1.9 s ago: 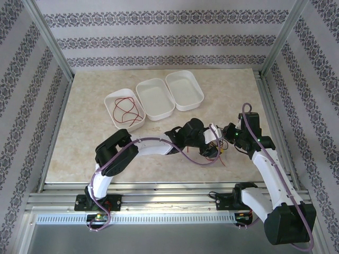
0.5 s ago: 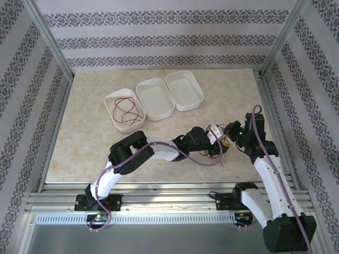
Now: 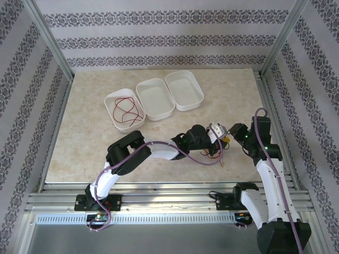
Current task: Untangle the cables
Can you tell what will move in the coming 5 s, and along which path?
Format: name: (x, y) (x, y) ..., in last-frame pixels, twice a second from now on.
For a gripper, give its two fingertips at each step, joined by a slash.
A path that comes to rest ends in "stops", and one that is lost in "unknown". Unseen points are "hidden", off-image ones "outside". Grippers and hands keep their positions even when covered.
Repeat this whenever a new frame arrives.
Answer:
red cable: (215, 148) (218, 140) (225, 132) (222, 130) (202, 112) (182, 94) (162, 95) (142, 102) (130, 106) (129, 110) (128, 110)
robot's left gripper: (228, 140)/(228, 140) (238, 133)/(238, 133) (240, 126)/(240, 126) (234, 126)/(234, 126) (232, 110)/(232, 110) (197, 85)/(197, 85) (146, 82)/(146, 82) (131, 88)/(131, 88) (132, 91)/(132, 91) (133, 101)/(133, 101) (128, 105)/(131, 104)
robot's right gripper: (234, 129)/(239, 135) (237, 142)/(240, 149) (225, 142)/(231, 149) (226, 144)/(231, 150) (228, 146)/(233, 151) stops

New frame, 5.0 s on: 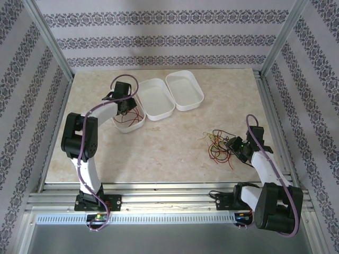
robot's left gripper: (128, 105)/(131, 104) (119, 108)/(130, 104) (112, 100)/(126, 95) (127, 92)/(137, 90) (132, 98)/(134, 98) (131, 103)/(131, 102) (125, 104)/(136, 102) (154, 99)/(167, 100) (206, 126)/(213, 132) (218, 121)/(224, 126) (220, 130)/(225, 134)

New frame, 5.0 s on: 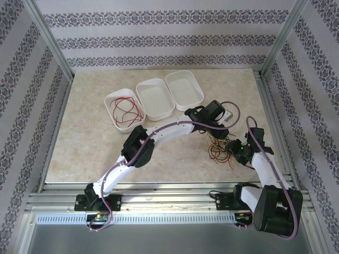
red cable: (220, 152) (220, 152) (218, 152) (215, 147) (210, 138) (209, 133) (208, 130) (207, 127) (203, 122) (193, 114) (186, 107)
black cable: (222, 141) (222, 141) (222, 141) (217, 141) (215, 139) (211, 137) (210, 135) (209, 134) (207, 133) (203, 132) (199, 132)
black cable: (221, 147) (221, 147) (220, 148) (217, 148) (215, 143) (213, 142) (212, 140) (210, 138) (208, 137) (203, 137) (200, 138)
yellow cable: (214, 141) (216, 142) (216, 142) (213, 144) (209, 140) (207, 136) (206, 134) (205, 132) (202, 132) (198, 135) (194, 137)
robot's left gripper: (220, 130)/(225, 134) (218, 134)/(221, 136) (217, 133)/(218, 134) (213, 128)/(213, 128) (212, 120)/(212, 120) (211, 114)/(211, 114) (211, 110)/(211, 110) (212, 111)/(212, 111) (202, 99)/(202, 99) (188, 93)/(188, 93) (177, 89)/(177, 89)
robot's right gripper: (227, 148)/(233, 153) (228, 147)/(233, 153) (226, 147)/(232, 152) (223, 145)/(230, 150) (220, 143)/(227, 148) (220, 140)/(228, 145) (212, 133)/(226, 139) (209, 131)/(226, 137) (210, 133)/(226, 139) (212, 134)/(227, 141) (213, 135)/(229, 141)

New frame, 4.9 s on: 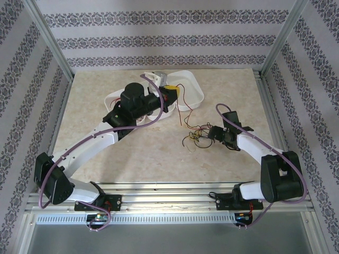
red cable: (186, 107) (184, 105) (183, 102) (177, 100) (159, 95) (140, 90) (133, 95) (128, 102) (125, 108) stops
black cable: (200, 132) (199, 131) (197, 129) (196, 128) (194, 128) stops
robot's left gripper: (178, 89)/(178, 89) (174, 89)/(174, 89) (175, 90)/(176, 90) (176, 86)/(176, 86) (163, 78)/(163, 78) (141, 62)/(142, 62) (128, 59)/(128, 59) (116, 64)/(116, 64) (114, 78)/(114, 78) (117, 82)/(117, 82) (124, 95)/(124, 95)
robot's right gripper: (213, 135)/(228, 141) (211, 131)/(226, 137) (190, 129)/(207, 128) (188, 131)/(199, 128) (191, 133)/(200, 131) (193, 133)/(201, 131) (194, 133)/(203, 131) (200, 127)/(212, 127) (200, 127)/(214, 127) stops

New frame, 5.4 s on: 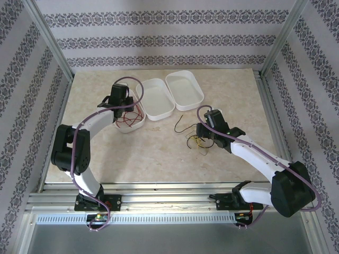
robot's left gripper: (126, 102)/(126, 102) (128, 109)/(128, 109) (126, 100)/(133, 100) (117, 102)/(135, 101) (111, 100)/(128, 98) (116, 101)/(127, 100) (158, 100)/(170, 105) (183, 119)/(191, 127) (182, 125)/(188, 131) (183, 129)/(185, 131) (185, 130)/(185, 130)
robot's right gripper: (201, 128)/(216, 128) (201, 127)/(216, 128) (201, 127)/(216, 128) (202, 126)/(217, 127) (202, 126)/(217, 127) (204, 126)/(219, 127) (216, 128)/(229, 133) (214, 130)/(229, 136) (213, 130)/(230, 137) (214, 129)/(231, 137) (210, 132)/(226, 140)

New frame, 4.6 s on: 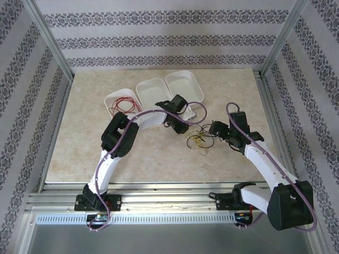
black cable: (192, 128) (193, 127) (194, 126) (195, 121) (193, 113) (190, 104) (191, 106) (194, 111) (197, 114) (198, 114) (192, 106)
black cable: (202, 137) (202, 137) (201, 137) (202, 137) (207, 137) (210, 137) (208, 136) (207, 137) (207, 138) (206, 138) (204, 143)
yellow cable: (198, 141) (198, 141) (197, 141) (197, 140) (197, 132) (197, 129) (195, 131) (193, 132) (193, 132) (193, 133) (195, 136)
robot's left gripper: (184, 130)/(185, 130) (187, 127)/(187, 127) (190, 125)/(190, 125) (191, 116)/(191, 116) (188, 106)/(188, 106) (183, 95)/(183, 95) (186, 96)/(186, 96) (193, 105)/(193, 105) (195, 107)/(195, 107) (197, 106)/(197, 106) (188, 99)/(188, 99)
robot's right gripper: (214, 128)/(231, 137) (208, 131)/(224, 138) (203, 131)/(217, 137) (205, 137)/(219, 142) (210, 138)/(223, 145) (212, 139)/(224, 145) (213, 136)/(223, 141) (212, 128)/(221, 133) (200, 123)/(206, 125) (200, 125)/(204, 126) (206, 133)/(206, 133)

